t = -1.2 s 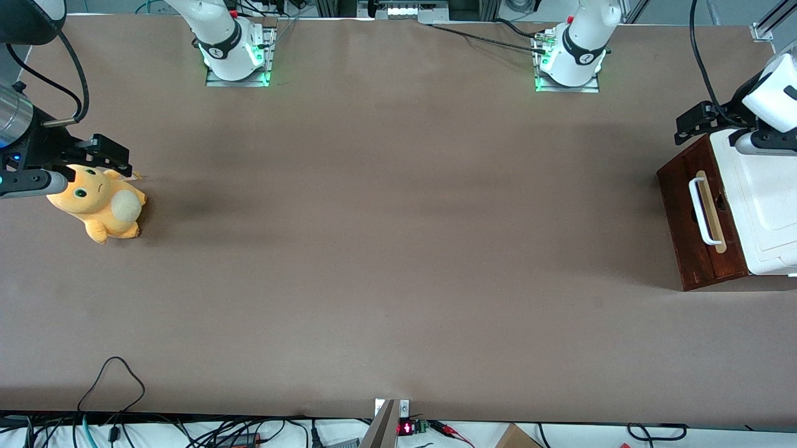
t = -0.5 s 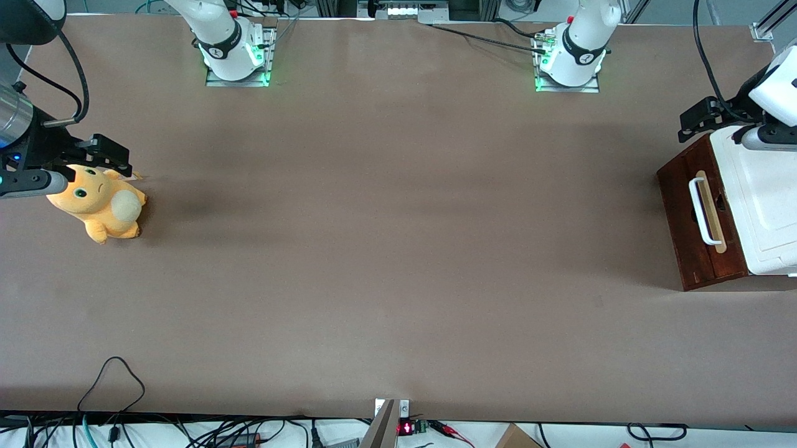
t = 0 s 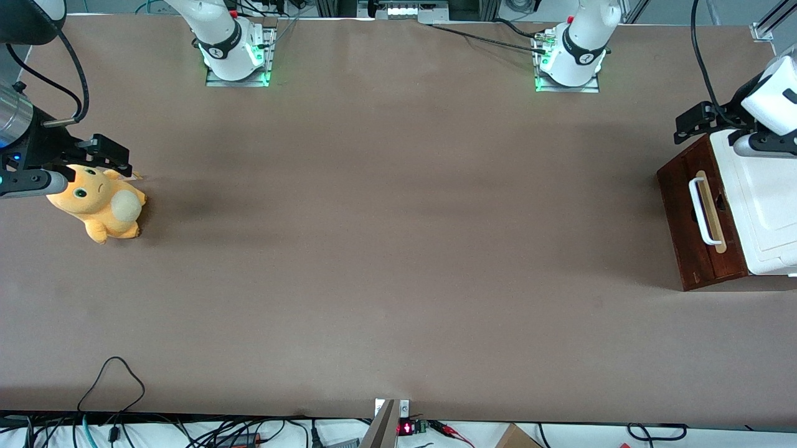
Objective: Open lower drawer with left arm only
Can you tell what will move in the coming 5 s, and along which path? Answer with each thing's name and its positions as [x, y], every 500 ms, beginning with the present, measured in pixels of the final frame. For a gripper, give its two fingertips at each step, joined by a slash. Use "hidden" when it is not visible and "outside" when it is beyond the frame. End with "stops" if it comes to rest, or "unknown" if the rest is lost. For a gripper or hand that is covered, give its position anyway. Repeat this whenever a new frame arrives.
gripper: [677, 140]/[728, 142] [682, 156]/[739, 149] [678, 177]/[729, 162] [674, 195]/[713, 182] [678, 205]/[708, 194] [697, 210]/[723, 201] [702, 215]/[720, 209] [705, 216]/[719, 211] stops

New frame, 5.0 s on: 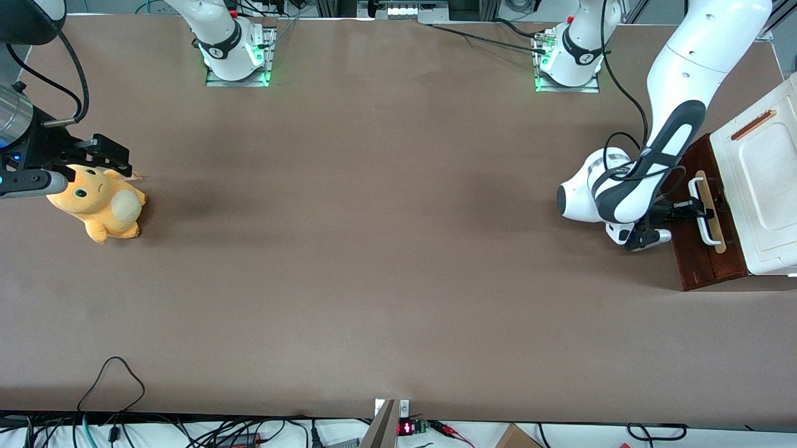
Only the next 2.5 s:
wooden lower drawer with white handle: [735, 212] [714, 212] [694, 213] [683, 213] stops
gripper: [709, 217]/[715, 214] [680, 220]/[685, 218] [658, 222]/[663, 220] [645, 223]/[655, 220] [625, 225]/[655, 215] [602, 216]/[644, 207]

